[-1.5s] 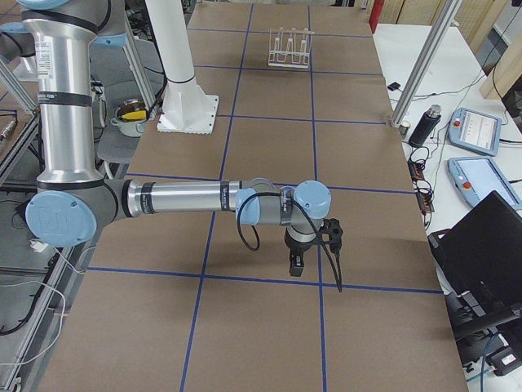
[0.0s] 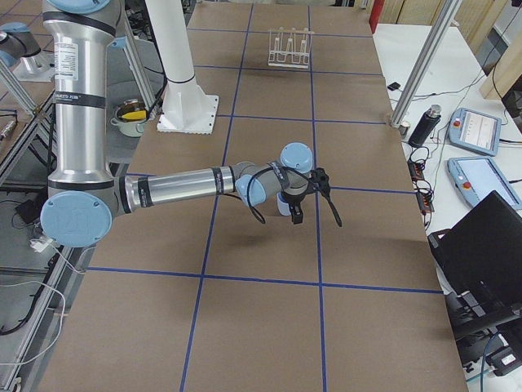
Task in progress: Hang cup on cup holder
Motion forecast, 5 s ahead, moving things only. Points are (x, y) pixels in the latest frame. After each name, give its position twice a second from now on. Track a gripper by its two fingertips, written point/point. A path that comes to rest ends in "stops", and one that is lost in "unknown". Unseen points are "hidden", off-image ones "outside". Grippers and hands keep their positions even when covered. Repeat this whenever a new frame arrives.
light blue cup: (286, 201) (286, 201) (286, 201) (287, 196) (289, 187) (290, 178) (293, 161) (296, 136) (299, 110) (297, 88) (289, 70)
robot's left gripper: outside outside outside outside outside outside outside outside outside outside (308, 6)/outside
robot's right gripper: (288, 196)/(294, 219) (289, 192)/(293, 215) (287, 193)/(290, 215) (285, 195)/(287, 216) (288, 200)/(289, 211) (289, 196)/(289, 198) (293, 167)/(293, 168) (303, 137)/(303, 138) (305, 118)/(305, 119) (303, 102)/(303, 103) (293, 86)/(293, 87)

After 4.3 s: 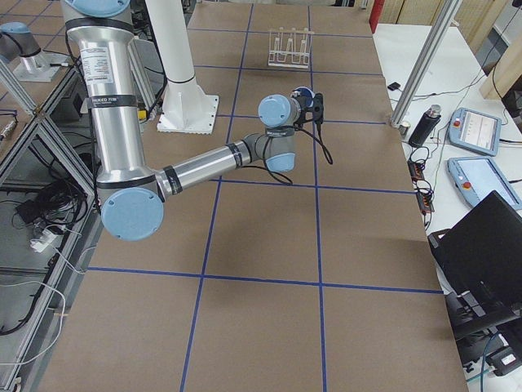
light blue cup: (301, 97) (293, 79) (285, 60) (277, 45) (267, 40) (258, 35) (255, 32) (252, 29) stops
robot's left gripper: outside outside (302, 15)/(307, 1) (286, 28)/(291, 12) (271, 30)/(276, 12) (261, 30)/(267, 8) (258, 32)/(264, 9) (252, 33)/(258, 11) (250, 34)/(256, 12) stops
robot's right gripper: (303, 110)/(303, 111) (300, 94)/(300, 95) (286, 75)/(286, 76) (274, 53)/(274, 54) (264, 49)/(264, 51) (257, 45)/(257, 46) (252, 40)/(252, 41) (250, 39)/(250, 41) stops

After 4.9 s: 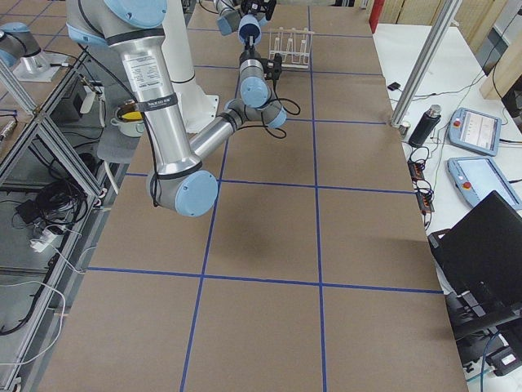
light blue cup: (250, 29) (248, 29) (248, 29) (251, 30) (260, 30) (280, 24) (301, 18) (316, 10) (312, 10) (306, 20) (304, 28)
robot's left gripper: (247, 33)/(252, 13) (247, 32)/(252, 15) (248, 33)/(253, 16) (249, 33)/(253, 16) (260, 33)/(264, 17) (277, 32)/(278, 20) (299, 17)/(300, 11) outside outside/(312, 4) (305, 9)/(305, 17) (306, 17)/(306, 25)
robot's right gripper: (248, 40)/(248, 41) (245, 39)/(245, 40) (245, 33)/(243, 47) (252, 34)/(249, 57) (276, 57)/(274, 81) (313, 77)/(314, 104) (359, 107)/(363, 136) (382, 153)/(390, 177) (366, 189)/(377, 211) (345, 196)/(356, 218) (335, 197)/(344, 220)

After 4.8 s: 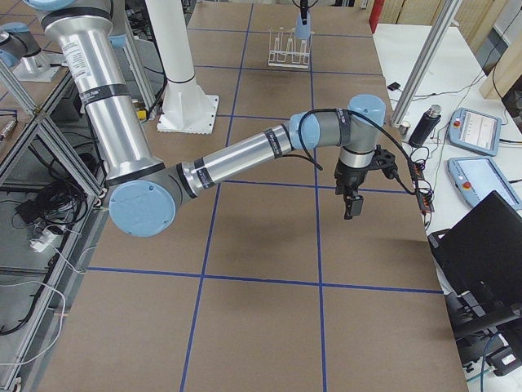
light blue cup: (303, 27) (305, 29) (308, 31) (308, 33) (307, 34) (306, 36) (304, 44) (303, 51) stops
robot's left gripper: (305, 15)/(304, 23) (309, 19)/(308, 27) (311, 20)/(311, 29) (311, 21)/(311, 30) (310, 23)/(310, 31) (309, 26)/(309, 34) (308, 24)/(307, 35) (315, 11)/(310, 23) outside outside outside
robot's right gripper: (338, 195)/(347, 217) (333, 199)/(342, 222) (333, 200)/(341, 223) (333, 200)/(341, 223) (333, 200)/(341, 223) (333, 200)/(341, 223) (333, 202)/(341, 225) (321, 215)/(326, 240) (307, 235)/(312, 261) (303, 245)/(307, 271) (300, 245)/(301, 273)

